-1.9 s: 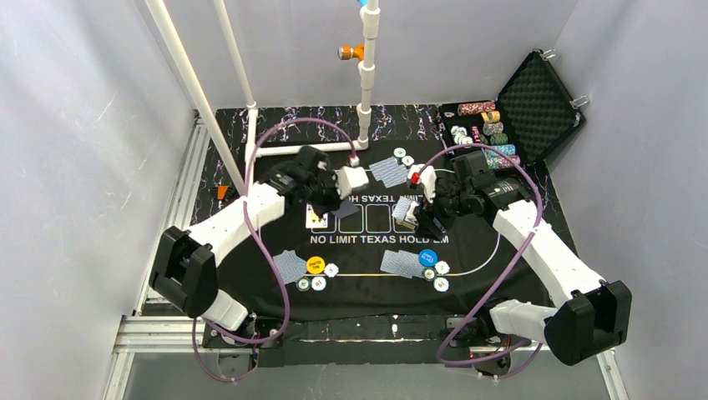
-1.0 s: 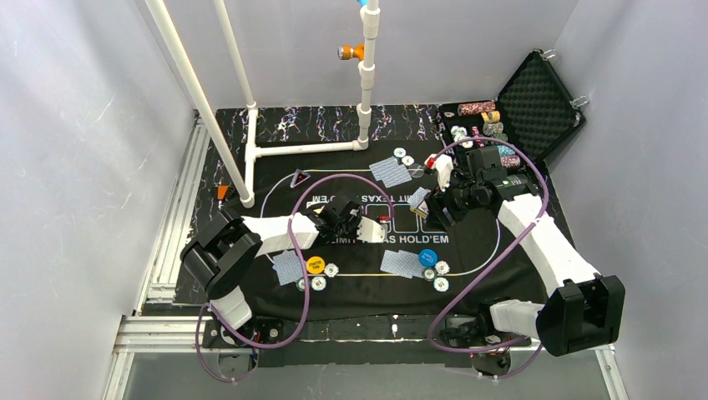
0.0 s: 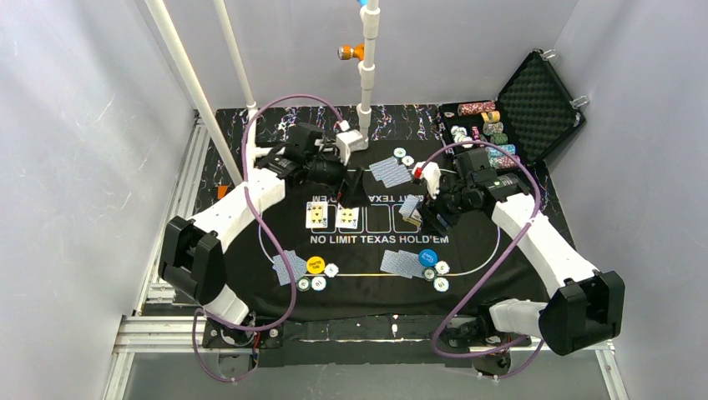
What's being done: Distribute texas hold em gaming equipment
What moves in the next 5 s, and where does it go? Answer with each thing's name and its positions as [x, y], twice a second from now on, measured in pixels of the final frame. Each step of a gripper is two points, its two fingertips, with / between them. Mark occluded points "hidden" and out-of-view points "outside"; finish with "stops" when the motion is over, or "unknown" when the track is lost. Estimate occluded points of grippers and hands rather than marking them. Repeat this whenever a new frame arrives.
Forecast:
deck of blue-backed cards: [412, 210] [406, 216] [403, 220] [403, 220] [403, 220] [403, 220] [403, 220] [403, 220] [403, 220] [410, 213] [429, 202]
blue-backed playing card: [409, 207] [402, 215] [398, 219] [399, 219] [399, 218] [399, 218] [398, 217] [394, 214] [391, 210] [377, 195] [368, 196]
blue-backed playing card: hidden hidden hidden hidden hidden hidden hidden hidden [399, 219] [407, 211] [427, 199]
left gripper: [347, 207]/[367, 202] [375, 215]/[388, 209] [389, 220]/[399, 214] [387, 218]/[394, 212] [392, 222]/[398, 217] [397, 227]/[401, 223] [393, 223]/[395, 221] [388, 217]/[390, 215] [383, 211]/[384, 209] [369, 197]/[370, 195] [357, 201]/[359, 199]
right gripper: [418, 225]/[424, 207] [412, 231]/[417, 212] [408, 234]/[414, 215] [408, 234]/[414, 215] [408, 234]/[414, 215] [408, 234]/[414, 215] [408, 234]/[414, 215] [408, 234]/[414, 215] [409, 234]/[414, 215] [417, 228]/[423, 209] [436, 218]/[442, 199]

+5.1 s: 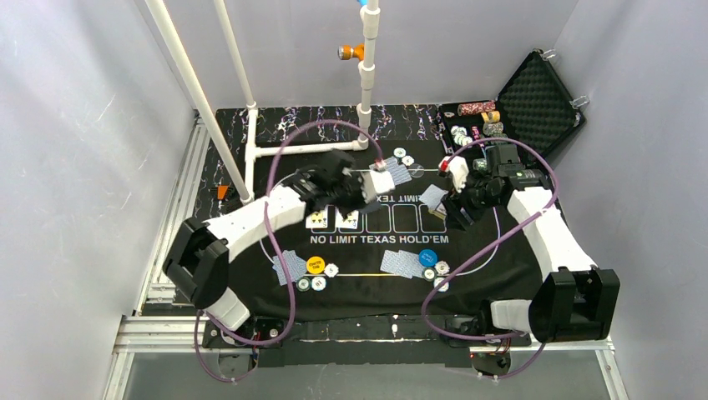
deck of blue-backed cards: [435, 200] [445, 197] [447, 197] [446, 198] [438, 203] [417, 211] stops
blue-backed playing card: [370, 202] hidden hidden [372, 223] stops
blue-backed playing card: [433, 197] [443, 194] [445, 193] [444, 194] [435, 200] [413, 209] stops
left gripper: [357, 209]/[361, 207] [368, 224]/[370, 222] [369, 232]/[371, 230] [370, 231]/[382, 228] [371, 210]/[387, 208] [380, 202]/[399, 202] [387, 207]/[402, 205] [394, 211]/[404, 208] [392, 207]/[401, 204] [387, 201]/[401, 201] [393, 207]/[407, 207]
right gripper: [441, 217]/[447, 197] [452, 214]/[457, 194] [454, 213]/[459, 193] [454, 214]/[459, 194] [444, 219]/[450, 200] [423, 226]/[429, 208] stops

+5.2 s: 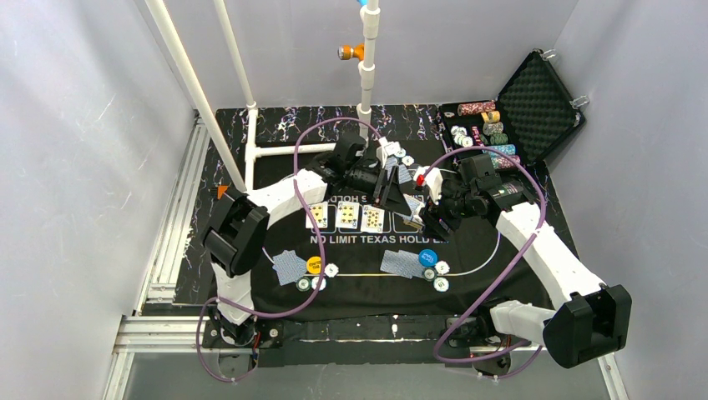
blue-backed playing card: [410, 207] [410, 206] [409, 207] [409, 209] [409, 208] [409, 206] [403, 200] [396, 186] [397, 188] [404, 211] [405, 220]
left gripper: [397, 211]/[410, 211] [399, 212]/[407, 210] [396, 209]/[403, 206] [393, 207]/[401, 204] [397, 208]/[404, 205] [402, 212]/[405, 209] [393, 202]/[395, 200] [387, 186]/[389, 184] [391, 186]/[393, 184] [397, 207]/[399, 206] [397, 215]/[401, 214]

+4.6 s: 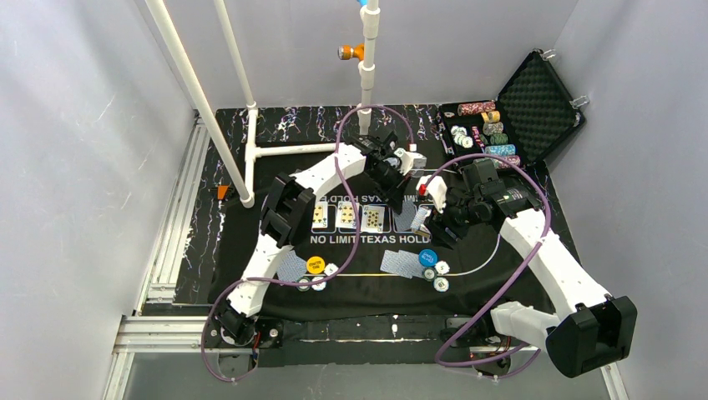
left gripper: [398, 211]/[400, 210] [397, 215]/[401, 214] [389, 209]/[399, 208] [377, 200]/[393, 199] [394, 208]/[408, 207] [398, 214]/[411, 213] [400, 212]/[413, 210] [406, 220]/[415, 217] [402, 219]/[409, 216] [402, 218]/[409, 216] [408, 221]/[414, 217]

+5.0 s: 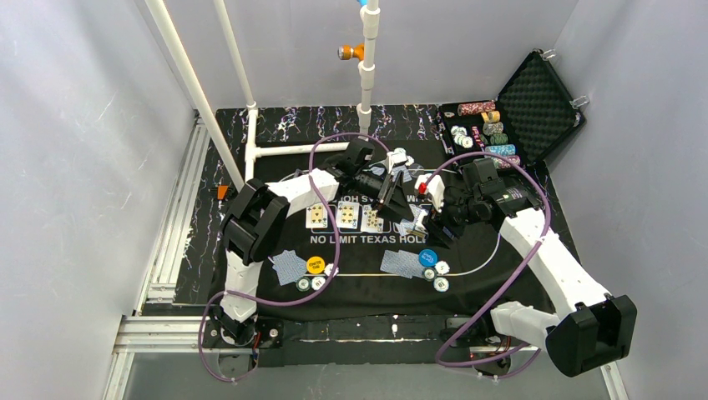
blue-backed playing card: [414, 217] [413, 214] [412, 211] [410, 207] [404, 194] [399, 179] [421, 203] [428, 209] [429, 213] stops
left gripper: [408, 221]/[415, 218] [402, 216]/[407, 212] [406, 225]/[408, 222] [402, 214]/[404, 212] [393, 196]/[395, 194] [387, 180]/[388, 178] [410, 203]/[412, 200] [415, 205]/[418, 203] [414, 207]/[420, 205] [398, 199]/[412, 201] [376, 200]/[394, 204]

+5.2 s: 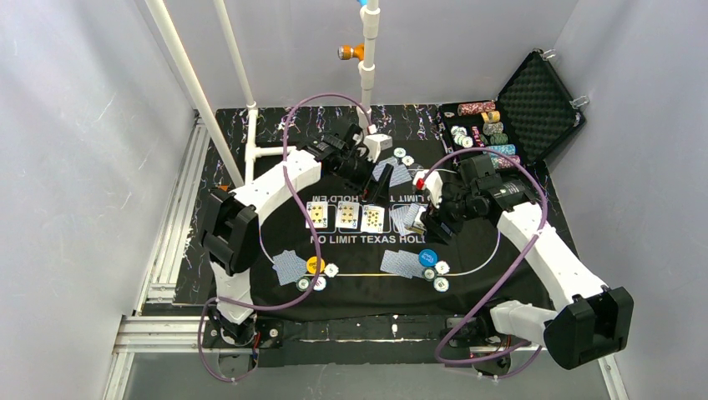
left gripper: [367, 201]/[387, 206] [377, 214]/[395, 218] [386, 228]/[403, 230] [385, 228]/[401, 232] [378, 210]/[394, 210] [395, 216]/[407, 213] [402, 222]/[411, 218] [404, 223]/[412, 220] [404, 223]/[411, 220] [403, 223]/[410, 220] [398, 227]/[404, 223]

